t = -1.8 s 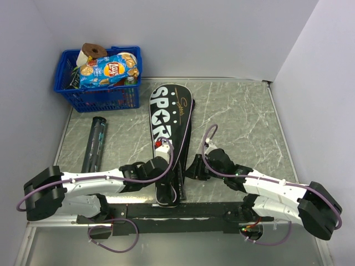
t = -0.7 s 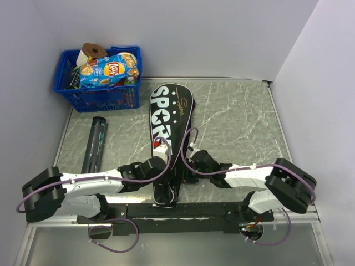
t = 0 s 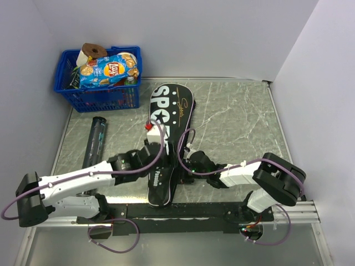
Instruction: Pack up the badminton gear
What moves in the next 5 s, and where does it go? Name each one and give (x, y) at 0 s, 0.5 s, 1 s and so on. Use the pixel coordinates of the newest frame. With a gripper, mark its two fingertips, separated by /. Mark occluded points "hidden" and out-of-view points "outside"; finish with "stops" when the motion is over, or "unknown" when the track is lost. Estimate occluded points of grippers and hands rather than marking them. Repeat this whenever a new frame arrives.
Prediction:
black SPORT racket bag: (169, 137) (169, 137) (169, 137) (172, 138) (175, 139) (175, 139) (175, 139) (175, 139) (178, 140) (188, 141) (192, 142)
robot's left gripper: (164, 154)/(178, 155) (140, 163)/(140, 163) (149, 172)/(149, 172) (153, 172)/(153, 172) (153, 174)/(153, 174) (155, 159)/(156, 159) (172, 161)/(172, 161) (177, 163)/(177, 163) (176, 167)/(177, 167) (171, 166)/(172, 166) (157, 151)/(158, 151)
robot's right gripper: (169, 181)/(171, 181) (169, 181)/(171, 181) (169, 181)/(171, 181) (163, 182)/(165, 183) (176, 177)/(185, 177) (201, 145)/(211, 150) (198, 125)/(205, 131) (193, 113)/(200, 119) (196, 115)/(196, 115) (220, 133)/(220, 133) (223, 150)/(224, 151)

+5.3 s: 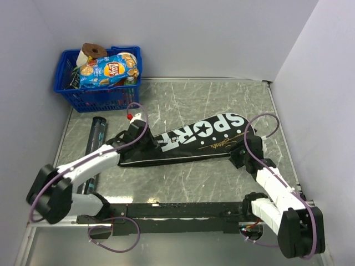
black SPORT racket bag: (192, 142) (191, 142) (190, 142) (190, 142) (190, 142) (190, 142) (186, 142) (178, 141) (167, 139) (167, 138) (171, 137)
black shuttlecock tube: (93, 155) (93, 155) (93, 155) (93, 155) (93, 155) (93, 155) (93, 155) (88, 156) (78, 157) (70, 158) (61, 159)
robot's left gripper: (158, 145)/(158, 144) (172, 138)/(173, 138) (181, 139)/(181, 139) (183, 142)/(183, 142) (183, 144)/(183, 144) (182, 145)/(182, 145) (181, 147)/(181, 147) (182, 148)/(182, 148) (181, 148)/(181, 148) (171, 138)/(182, 139) (157, 128)/(169, 136)
robot's right gripper: (225, 149)/(230, 158) (232, 158)/(240, 165) (240, 152)/(246, 156) (240, 152)/(245, 156) (241, 153)/(244, 155) (241, 153)/(242, 154) (240, 153)/(240, 153) (225, 152)/(225, 152) (215, 151)/(215, 151) (216, 150)/(216, 150) (219, 147)/(219, 147)

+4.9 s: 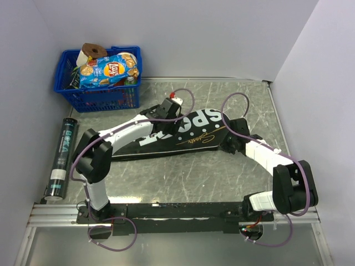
black SPORT racket bag: (171, 137) (171, 137) (172, 137) (178, 139) (185, 143) (185, 144) (186, 144) stops
robot's left gripper: (160, 125)/(174, 131) (153, 135)/(163, 144) (156, 137)/(162, 142) (162, 138)/(168, 143) (169, 142)/(175, 146) (171, 143)/(176, 146) stops
robot's right gripper: (219, 147)/(219, 147) (219, 148)/(219, 148) (216, 148)/(216, 148) (182, 147)/(182, 147) (199, 145)/(204, 147) (222, 152)/(228, 155) (225, 158)/(231, 160) (226, 156)/(231, 159) (230, 156)/(230, 156) (227, 156)/(227, 156) (187, 166)/(187, 166)

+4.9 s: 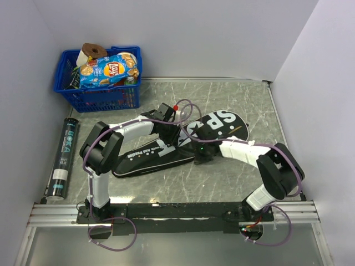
black SPORT racket bag: (187, 144) (189, 149) (203, 145) (213, 142) (216, 141) (219, 142) (223, 146) (224, 148) stops
robot's left gripper: (173, 144)/(177, 146) (180, 145)/(184, 146) (170, 129)/(179, 132) (153, 154)/(165, 158) (153, 162)/(164, 165) (162, 163)/(170, 165) (165, 164)/(173, 166) (163, 165)/(170, 167) (162, 165)/(169, 166) (160, 146)/(174, 149) (142, 123)/(162, 124)
robot's right gripper: (195, 163)/(195, 163) (173, 173)/(173, 173) (193, 169)/(193, 169) (212, 162)/(212, 162) (215, 163)/(215, 163) (199, 171)/(199, 171) (171, 187)/(171, 187) (159, 191)/(159, 191) (154, 193)/(161, 194) (165, 166)/(181, 163) (197, 137)/(216, 135)

